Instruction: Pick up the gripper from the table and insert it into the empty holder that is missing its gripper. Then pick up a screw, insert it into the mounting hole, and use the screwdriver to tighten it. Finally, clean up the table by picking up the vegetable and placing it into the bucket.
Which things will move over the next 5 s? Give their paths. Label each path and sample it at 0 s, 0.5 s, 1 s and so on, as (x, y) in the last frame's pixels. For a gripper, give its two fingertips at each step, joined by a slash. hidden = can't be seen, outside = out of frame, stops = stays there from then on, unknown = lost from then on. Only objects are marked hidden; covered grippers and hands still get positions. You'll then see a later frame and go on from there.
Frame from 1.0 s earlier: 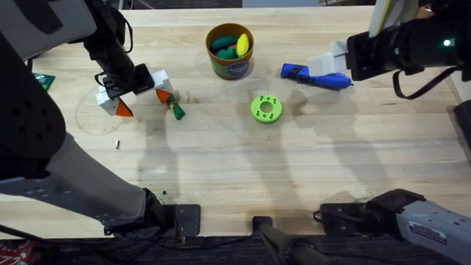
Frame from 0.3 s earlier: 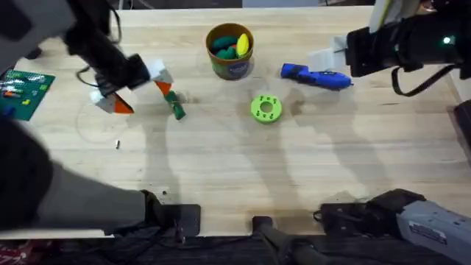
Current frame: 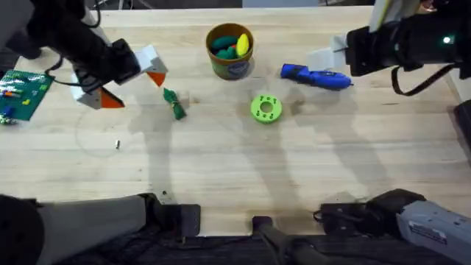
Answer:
green toy vegetable: (174, 104) (174, 104) (174, 104) (174, 104) (173, 104) (181, 88) (196, 63) (211, 37) (221, 28) (225, 29) (225, 29)
left gripper: (124, 107)/(160, 87) (156, 105)/(188, 90) (158, 110)/(188, 97) (161, 111)/(187, 99) (165, 106)/(179, 101) (177, 86)/(185, 85) (193, 58)/(200, 58) (209, 30)/(216, 30) (204, 15)/(228, 13) (183, 16)/(230, 14) (159, 53)/(207, 57)

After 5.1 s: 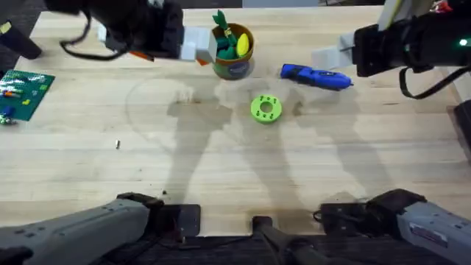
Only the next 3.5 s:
left gripper: (154, 60)/(202, 66) (156, 70)/(202, 74) (156, 69)/(202, 74) (155, 70)/(201, 75) (149, 73)/(197, 76) (139, 72)/(188, 73) (134, 73)/(182, 73) (134, 74)/(179, 75)
right gripper: (314, 58)/(362, 49) (315, 60)/(363, 51) (315, 60)/(363, 51) (317, 60)/(365, 51) (323, 61)/(371, 52) (332, 66)/(381, 58) (340, 73)/(386, 67) (342, 77)/(389, 72)

